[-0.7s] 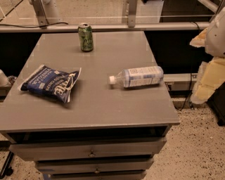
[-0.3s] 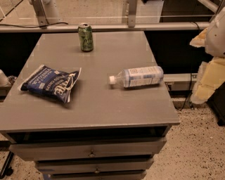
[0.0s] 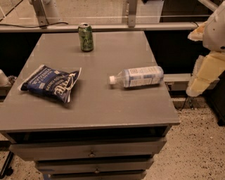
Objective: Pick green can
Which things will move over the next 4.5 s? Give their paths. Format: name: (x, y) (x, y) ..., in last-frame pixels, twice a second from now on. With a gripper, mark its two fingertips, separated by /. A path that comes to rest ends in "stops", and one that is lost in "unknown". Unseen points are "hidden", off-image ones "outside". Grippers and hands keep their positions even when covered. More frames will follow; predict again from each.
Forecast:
robot gripper: (191, 94)/(189, 87) (162, 71)/(161, 65) (142, 60)/(142, 54) (128, 56)/(130, 50) (113, 53)/(114, 46) (95, 48)/(97, 41) (83, 42)/(86, 35) (75, 38)/(79, 31) (75, 38)/(78, 32) (78, 36)/(81, 31)

